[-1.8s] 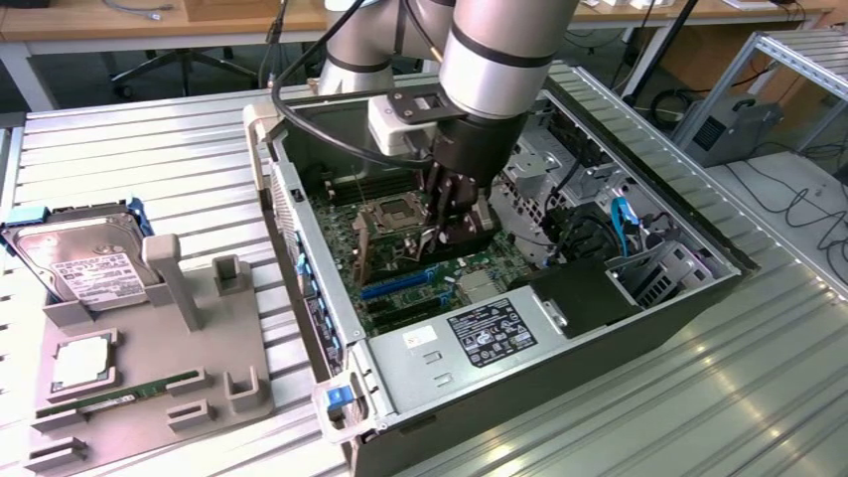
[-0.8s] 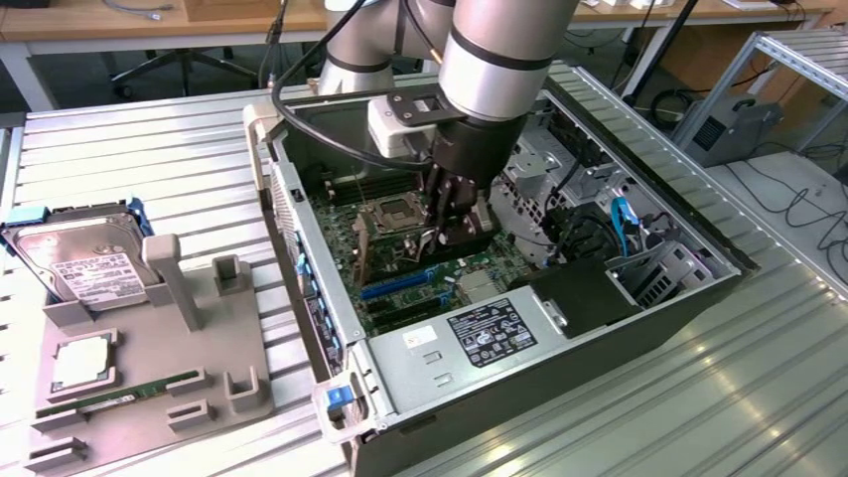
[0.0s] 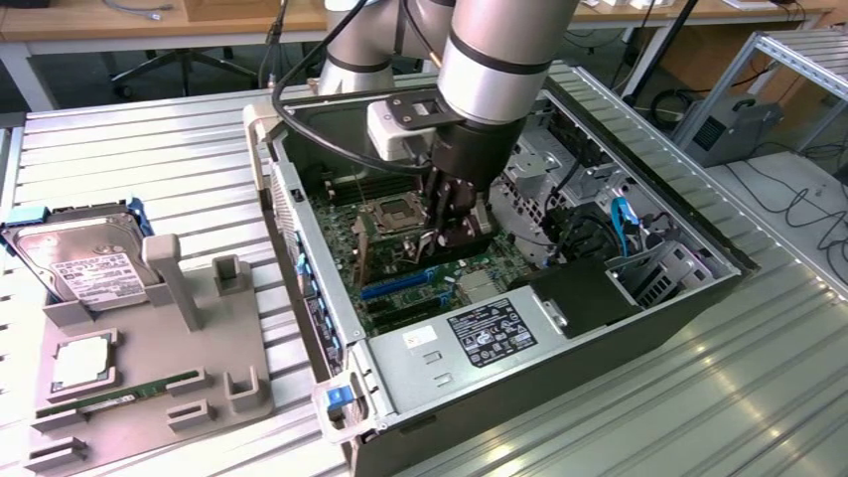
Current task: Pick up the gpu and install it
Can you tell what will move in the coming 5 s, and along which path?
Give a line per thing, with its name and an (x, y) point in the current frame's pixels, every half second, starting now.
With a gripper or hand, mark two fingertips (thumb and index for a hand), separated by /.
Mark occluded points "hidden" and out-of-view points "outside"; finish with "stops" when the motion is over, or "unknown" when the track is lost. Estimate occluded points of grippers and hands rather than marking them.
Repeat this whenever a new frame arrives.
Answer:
graphics card: (425, 244) (424, 244) (422, 245) (421, 246) (419, 246) (417, 247) (415, 249) (412, 250) (407, 254) (403, 256) (400, 258)
robot gripper: (441, 236)/(437, 227) (439, 236)/(435, 227) (437, 236)/(433, 227) (436, 237)/(432, 228) (434, 237)/(430, 228) (431, 238)/(427, 229) (428, 239)/(424, 230) (425, 241)/(421, 232) (419, 246)/(415, 237) (414, 250)/(410, 241) (411, 252)/(407, 243)

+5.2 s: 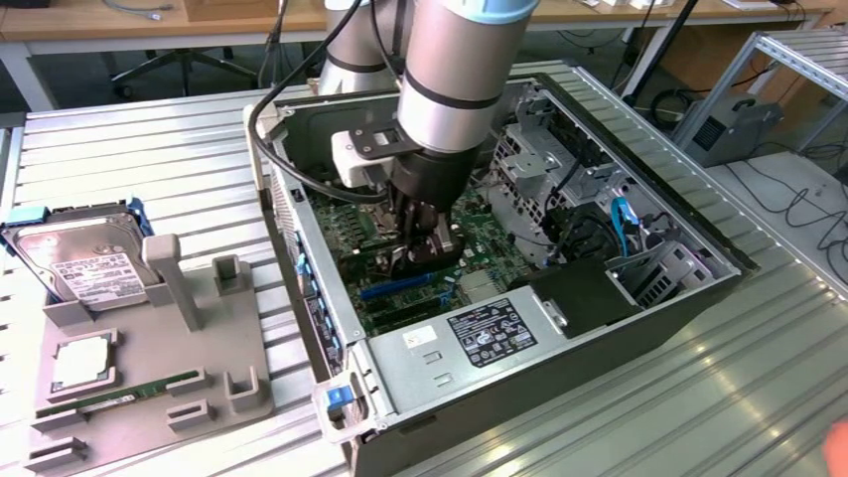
human hand: outside outside (813, 391)/(840, 354) (811, 374)/(839, 342) (809, 366)/(839, 326) (809, 366)/(840, 308) (809, 365)/(840, 290) (808, 364)/(841, 273) (809, 364)/(842, 259) (811, 368)/(844, 261) outside

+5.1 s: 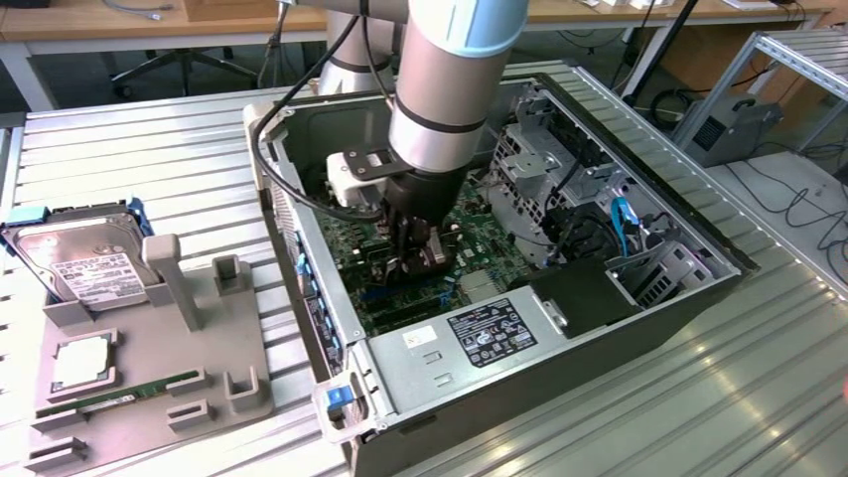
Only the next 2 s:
robot gripper: (404, 264)/(400, 254) (404, 264)/(400, 254) (405, 261)/(400, 249) (406, 255)/(399, 236) (407, 249)/(398, 223)

